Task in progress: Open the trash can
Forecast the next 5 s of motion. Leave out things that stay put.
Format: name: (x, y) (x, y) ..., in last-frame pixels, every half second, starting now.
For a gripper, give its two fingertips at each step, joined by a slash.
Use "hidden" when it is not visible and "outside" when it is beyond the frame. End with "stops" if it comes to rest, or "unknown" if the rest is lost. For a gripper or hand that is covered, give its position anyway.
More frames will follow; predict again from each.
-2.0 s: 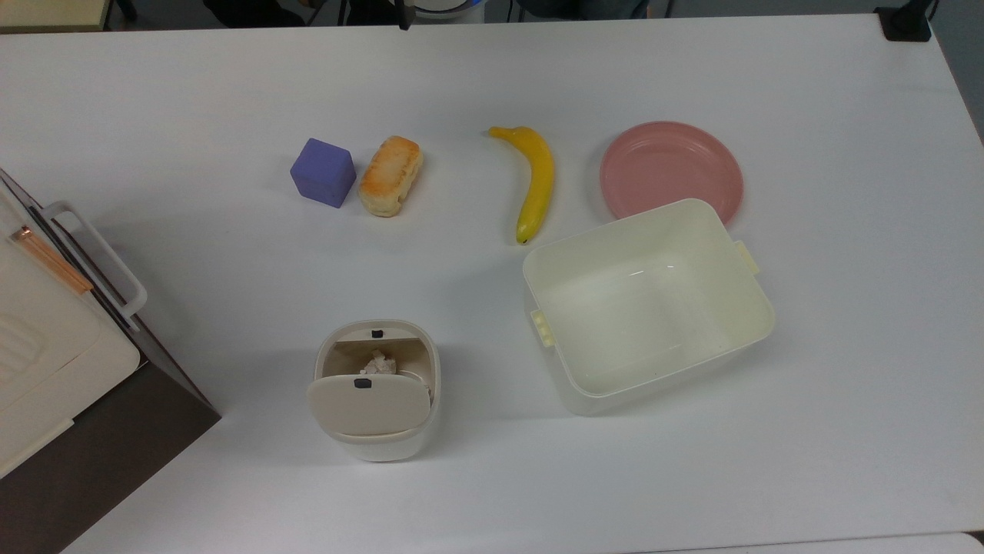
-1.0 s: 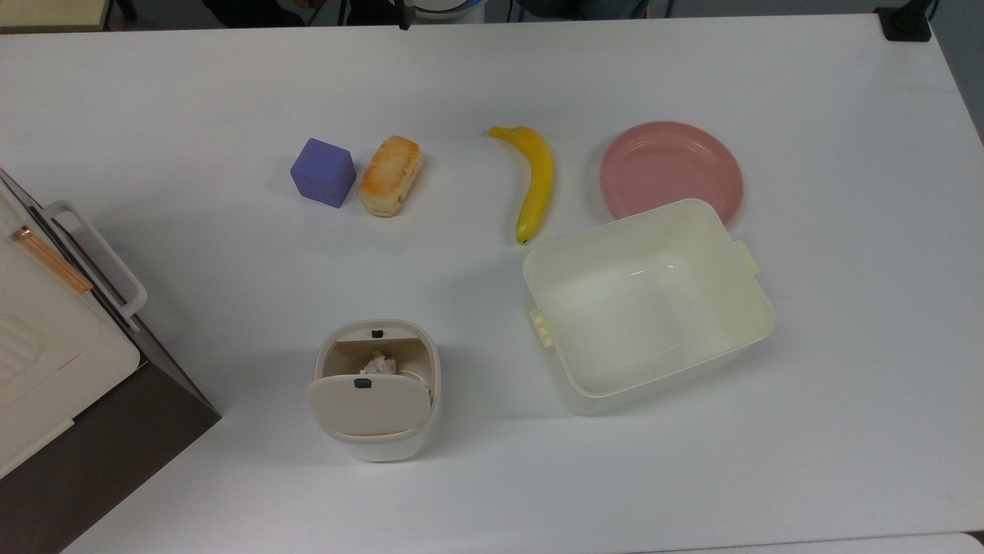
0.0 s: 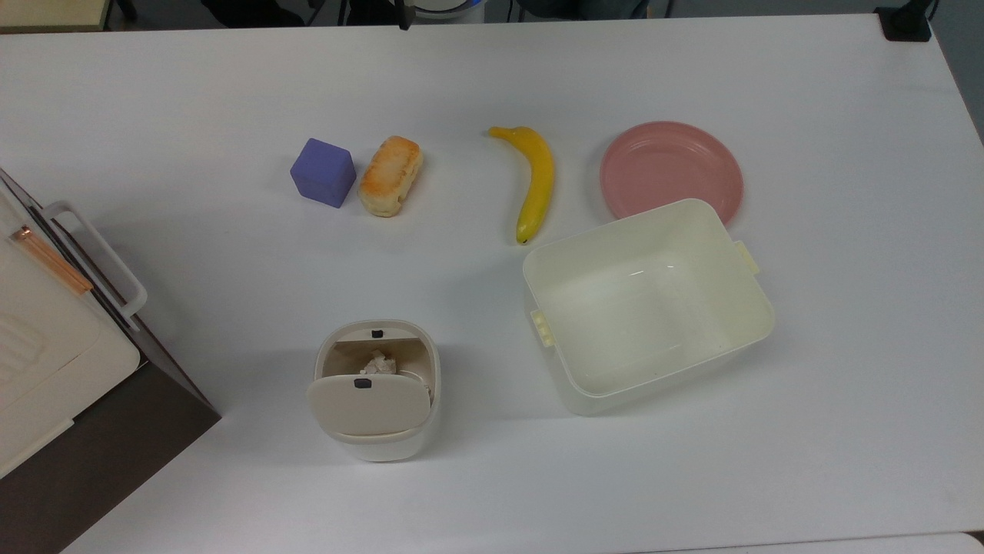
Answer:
gripper: (327, 19)/(405, 32) (327, 18)/(405, 32) (327, 20)/(406, 31) (320, 46)/(402, 57) (327, 140)/(407, 163) (350, 187)/(394, 202) (375, 268)/(376, 269) (369, 330)/(370, 330) (369, 362)/(370, 363) (395, 385)/(395, 386) (403, 388)/(403, 388)

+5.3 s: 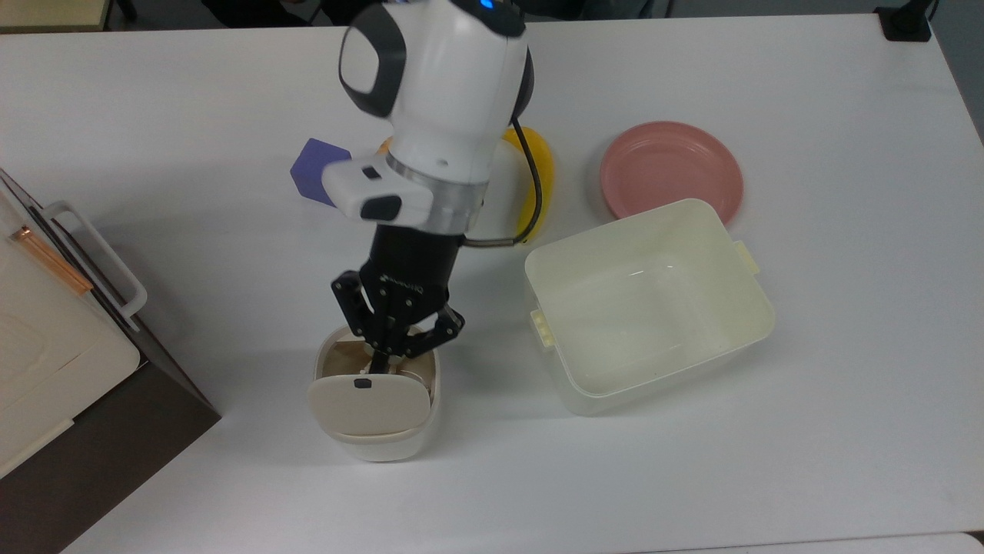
gripper: (386, 382)/(387, 383) (364, 283)/(365, 283) (400, 70)/(401, 70) outside (321, 7)/(410, 8) (310, 38)/(399, 30) (316, 48)/(404, 50) (327, 45)/(412, 51) stops

